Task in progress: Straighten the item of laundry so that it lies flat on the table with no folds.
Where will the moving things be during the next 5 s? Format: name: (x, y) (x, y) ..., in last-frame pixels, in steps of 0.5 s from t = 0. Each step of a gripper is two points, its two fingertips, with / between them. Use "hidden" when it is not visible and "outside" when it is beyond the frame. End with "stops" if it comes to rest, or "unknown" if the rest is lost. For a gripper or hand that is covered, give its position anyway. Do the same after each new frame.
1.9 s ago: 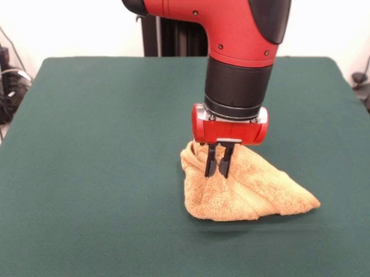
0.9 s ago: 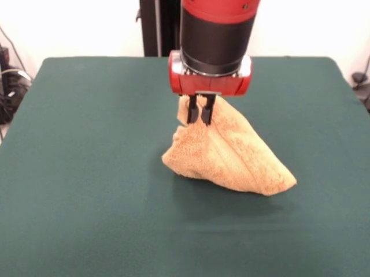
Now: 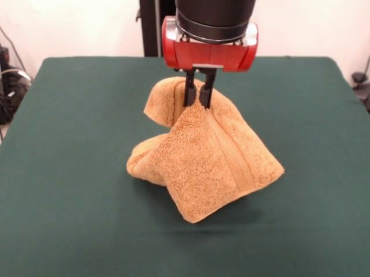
orange towel: (203, 150) (199, 147) (192, 147) (188, 155) (185, 173) (187, 173) (196, 166) (206, 158) (230, 141) (252, 136) (254, 133)
gripper: (198, 106)/(197, 106) (202, 93)/(201, 93) (200, 77)/(200, 77) (198, 85)/(198, 85) (197, 105)/(196, 105) (210, 102)/(209, 102) (233, 96)/(233, 96) (246, 94)/(246, 94) (280, 76)/(280, 76) (307, 78)/(285, 69) (277, 84)/(255, 73)

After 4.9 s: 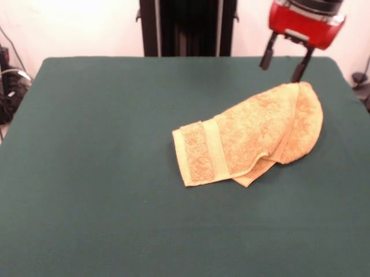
gripper: (291, 80)/(268, 70) (245, 102)/(223, 91) (200, 148)/(180, 134) (195, 186)/(175, 173) (197, 201)/(177, 188) (198, 203)/(178, 190) (199, 192)/(178, 178) (178, 166)/(158, 152) (165, 158)/(145, 145) (169, 155)/(151, 143) (180, 155)/(162, 144)

